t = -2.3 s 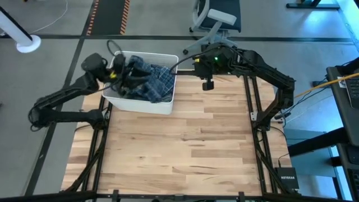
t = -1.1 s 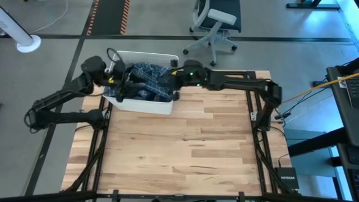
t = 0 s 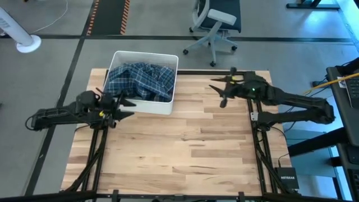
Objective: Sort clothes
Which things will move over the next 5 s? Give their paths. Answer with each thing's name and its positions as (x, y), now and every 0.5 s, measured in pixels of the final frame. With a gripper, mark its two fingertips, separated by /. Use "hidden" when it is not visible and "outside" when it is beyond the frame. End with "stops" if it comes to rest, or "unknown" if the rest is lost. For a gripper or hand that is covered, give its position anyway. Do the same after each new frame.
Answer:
white plastic basket: (141, 82) (141, 82) (141, 82) (142, 83) (142, 83) (141, 86) (139, 90) (139, 88) (140, 84) (140, 81) (140, 81)
blue plaid shirt: (141, 82) (141, 82) (141, 82) (141, 82) (142, 82) (141, 86) (139, 90) (139, 88) (139, 83) (139, 80) (139, 80)
robot's left gripper: (137, 106)/(135, 113) (136, 106)/(135, 113) (136, 108)/(134, 116) (136, 109)/(135, 117) (136, 114)/(135, 117) (131, 121)/(130, 122) (119, 134)/(119, 135) (126, 137)/(125, 138) (138, 115)/(138, 116) (138, 121)/(138, 122) (138, 120)/(138, 121)
robot's right gripper: (208, 86)/(210, 80) (217, 95)/(219, 90) (213, 109)/(214, 104) (214, 117)/(214, 112) (215, 110)/(216, 105) (217, 106)/(218, 101) (216, 107)/(217, 102) (217, 106)/(218, 101) (217, 105)/(218, 100) (217, 106)/(217, 102) (220, 105)/(220, 104)

